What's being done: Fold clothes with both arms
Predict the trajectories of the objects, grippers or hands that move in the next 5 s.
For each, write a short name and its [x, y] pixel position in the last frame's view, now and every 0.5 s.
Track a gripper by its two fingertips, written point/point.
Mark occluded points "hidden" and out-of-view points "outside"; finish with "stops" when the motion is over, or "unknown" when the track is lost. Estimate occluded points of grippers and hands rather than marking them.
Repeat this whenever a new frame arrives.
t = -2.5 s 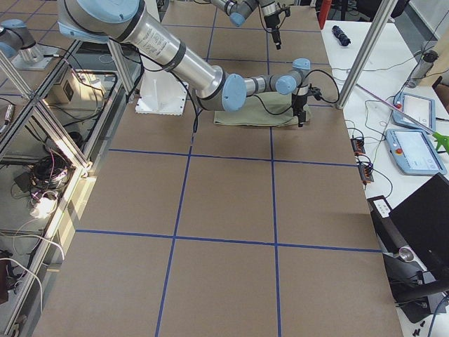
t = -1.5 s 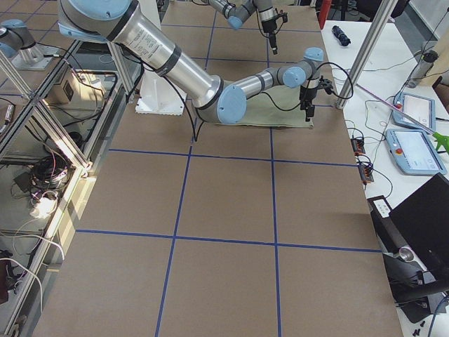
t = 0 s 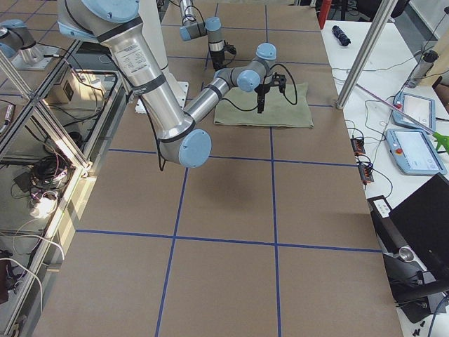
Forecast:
robot's left gripper: [218, 77]/[224, 82] [220, 81]/[226, 86] [222, 83]/[225, 86] [223, 83]/[223, 83] [221, 82]/[221, 82] [216, 84]/[216, 84] stops
robot's right gripper: [259, 99]/[259, 113] [258, 101]/[258, 114] [258, 102]/[258, 115] [258, 102]/[258, 115] [253, 101]/[251, 114] [234, 100]/[228, 111] [226, 107]/[217, 116] [219, 109]/[209, 119] [215, 112]/[206, 121] stops

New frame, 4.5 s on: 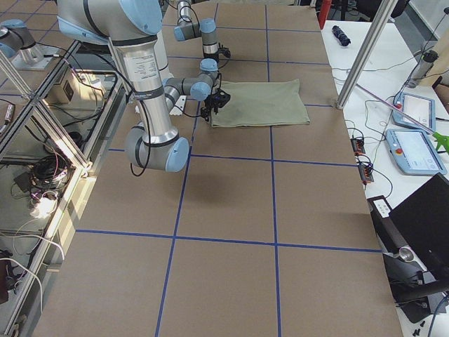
olive green garment: [260, 104] [260, 104] [260, 104] [260, 105] [251, 103] [242, 101] [239, 100] [244, 101] [248, 103] [251, 103] [253, 102]
robot's left gripper: [215, 85]/[215, 85] [215, 85]/[215, 85] [215, 85]/[215, 85] [215, 85]/[215, 85] [213, 85]/[213, 85] [194, 80]/[194, 80] [192, 72]/[192, 72] [213, 71]/[214, 71] [236, 70]/[236, 70] [247, 72]/[247, 72] [268, 65]/[271, 68]
robot's right gripper: [215, 112]/[207, 121] [215, 114]/[209, 120] [215, 116]/[211, 120] [216, 116]/[215, 116] [215, 107]/[215, 108] [198, 94]/[198, 94] [193, 88]/[193, 88] [216, 89]/[216, 89] [243, 92]/[242, 93] [257, 95]/[257, 96] [273, 96]/[269, 101]

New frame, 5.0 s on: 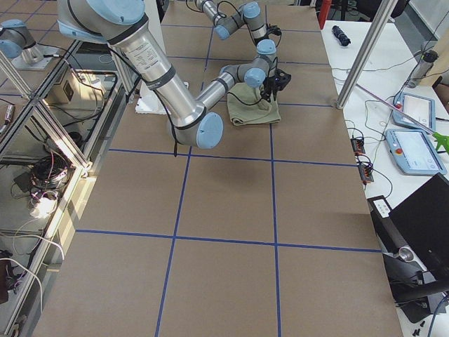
robot's left gripper: [266, 66]/[270, 68] [274, 58]/[280, 63] [285, 37]/[286, 43] [289, 8]/[286, 16] outside/[274, 1] outside/[266, 1] outside outside stops
robot's right gripper: [272, 96]/[268, 101] [282, 92]/[273, 103] [298, 101]/[291, 114] [310, 145]/[309, 163] [288, 198]/[295, 221] [278, 213]/[287, 237] [261, 226]/[267, 251] [252, 229]/[254, 256] [239, 233]/[237, 259] [244, 224]/[240, 250] [244, 221]/[240, 247]

